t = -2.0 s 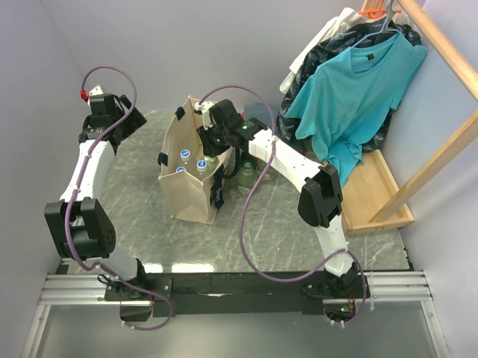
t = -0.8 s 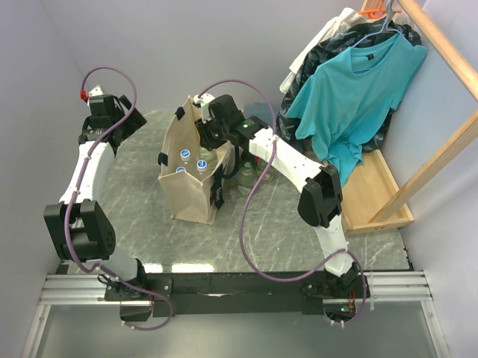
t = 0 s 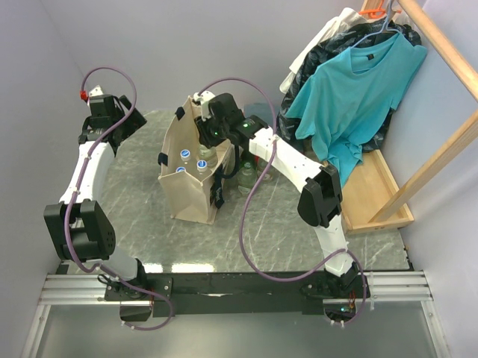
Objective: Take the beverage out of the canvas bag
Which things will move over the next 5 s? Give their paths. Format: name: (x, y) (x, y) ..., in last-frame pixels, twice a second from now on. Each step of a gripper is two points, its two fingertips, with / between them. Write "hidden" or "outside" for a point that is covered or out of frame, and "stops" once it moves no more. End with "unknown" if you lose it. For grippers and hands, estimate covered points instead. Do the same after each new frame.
robot's right gripper: (201, 141)/(206, 137) (197, 139)/(202, 136) (202, 136)/(207, 133) (200, 135)/(208, 131) (197, 130)/(207, 124) (197, 123)/(209, 117) (198, 129)/(210, 123) (200, 134)/(211, 129) stops

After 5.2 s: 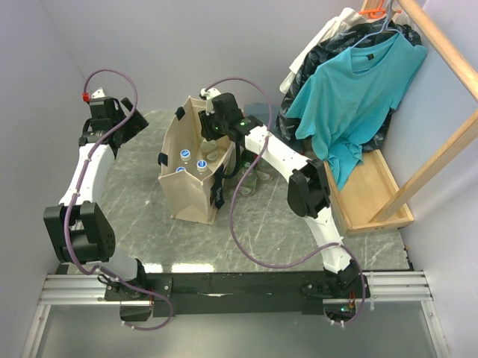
clear glass bottle: (211, 146) (211, 146) (210, 146) (209, 145) (209, 144) (209, 142) (210, 140) (211, 137) (216, 133) (222, 133) (236, 130)
robot's left gripper: (126, 136)/(145, 122) (126, 136)/(146, 122) (126, 136)/(146, 121) (126, 136)/(146, 122) (126, 136)/(146, 121) (128, 136)/(147, 121) (129, 136)/(148, 122) (130, 134)/(150, 120) (132, 134)/(151, 119) (133, 133)/(153, 119) (136, 134)/(156, 120)
robot's right gripper: (202, 135)/(208, 132) (203, 135)/(209, 132) (203, 135)/(209, 132) (201, 133)/(207, 130) (199, 126)/(205, 122) (197, 127)/(204, 123) (197, 126)/(203, 121) (201, 120)/(208, 114) (206, 115)/(214, 109) (213, 119)/(221, 112) (226, 111)/(235, 106)

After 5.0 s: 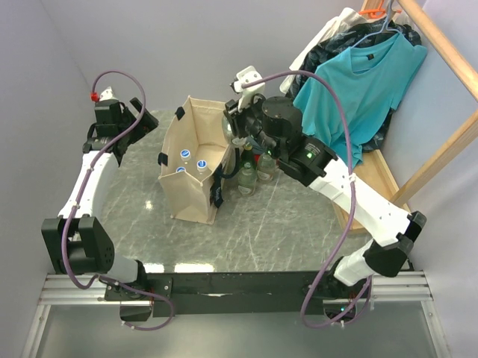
clear glass bottle: (235, 130) (255, 140) (266, 150) (275, 160) (277, 169) (272, 176) (270, 179) (268, 180) stops
robot's left gripper: (136, 134)/(156, 120) (138, 134)/(158, 120) (141, 133)/(161, 120) (145, 133)/(166, 121) (145, 133)/(166, 121) (145, 133)/(165, 121) (145, 133)/(165, 121) (146, 133)/(167, 121) stops
robot's right gripper: (225, 110)/(234, 105) (247, 119)/(256, 114) (261, 129)/(271, 125) (272, 141)/(282, 139) (272, 150)/(281, 148) (268, 159)/(276, 157) (266, 161)/(274, 159) (265, 168)/(273, 166) (265, 168)/(272, 166) (264, 166)/(271, 164) (259, 159)/(273, 157)

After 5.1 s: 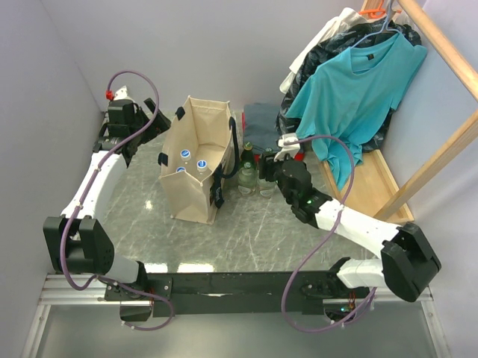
robot's left gripper: (149, 133)/(169, 121) (148, 134)/(168, 121) (147, 134)/(168, 122) (147, 134)/(168, 122) (144, 137)/(164, 124) (135, 135)/(156, 121) (131, 136)/(151, 121) stops
robot's right gripper: (259, 159)/(273, 156) (259, 151)/(274, 148) (254, 137)/(272, 133) (231, 124)/(249, 116) (204, 129)/(218, 119) (188, 139)/(199, 128) (186, 146)/(196, 135) (184, 150)/(194, 139) (180, 155)/(190, 143) (179, 160)/(189, 147) (178, 164)/(188, 152)

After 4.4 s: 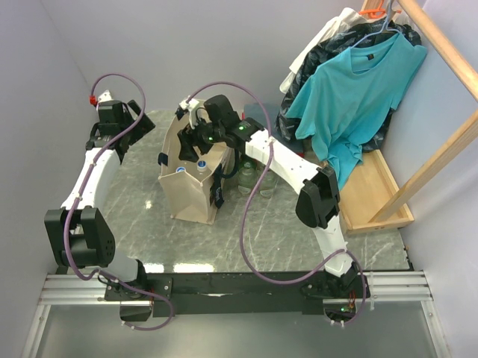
blue-capped plastic bottle: (189, 170) (189, 170) (189, 170) (191, 170) (192, 170) (193, 170) (194, 168) (194, 163) (195, 161) (197, 157) (198, 152)
robot's right gripper: (179, 159)/(190, 146) (178, 165)/(188, 152) (176, 164)/(187, 152) (179, 161)/(183, 156) (179, 162)/(185, 156) (184, 159)/(191, 152) (185, 158)/(192, 151) (184, 150)/(191, 143) (185, 147)/(192, 140) (186, 143)/(194, 136) (187, 138)/(195, 130)

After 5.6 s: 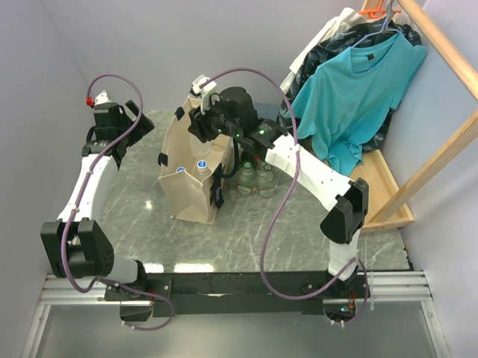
blue-capped plastic bottle: (199, 144) (198, 143) (202, 142) (204, 136) (210, 134) (225, 132) (247, 137) (259, 149) (267, 156) (268, 169) (262, 182)
robot's left gripper: (131, 137)/(151, 122) (133, 138)/(153, 124) (134, 138)/(153, 123) (134, 138)/(153, 123) (135, 139)/(154, 124) (136, 139)/(155, 124) (136, 138)/(155, 124) (138, 138)/(157, 124) (140, 138)/(159, 124) stops
robot's right gripper: (188, 129)/(196, 121) (186, 131)/(193, 122) (190, 129)/(198, 119) (193, 125)/(200, 115) (200, 124)/(209, 112) (214, 120)/(224, 110) (241, 121)/(253, 112) (259, 133)/(272, 125) (271, 133)/(285, 126) (263, 156)/(275, 149) (256, 169)/(267, 163)

